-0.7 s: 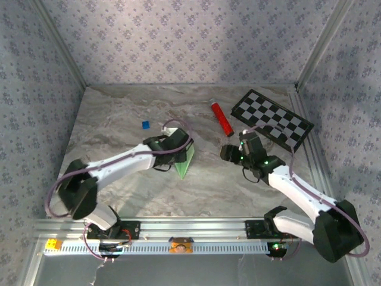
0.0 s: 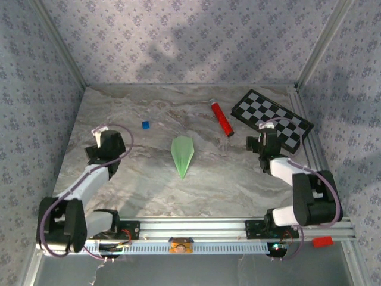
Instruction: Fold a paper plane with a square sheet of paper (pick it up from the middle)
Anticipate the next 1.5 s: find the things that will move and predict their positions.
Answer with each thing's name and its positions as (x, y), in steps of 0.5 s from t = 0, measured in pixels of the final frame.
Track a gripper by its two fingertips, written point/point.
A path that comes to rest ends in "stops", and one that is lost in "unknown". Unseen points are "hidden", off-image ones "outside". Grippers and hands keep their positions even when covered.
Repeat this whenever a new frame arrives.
robot's left gripper: (93, 148)/(114, 141) (100, 141)/(121, 136) (108, 139)/(128, 136) (108, 139)/(128, 137)

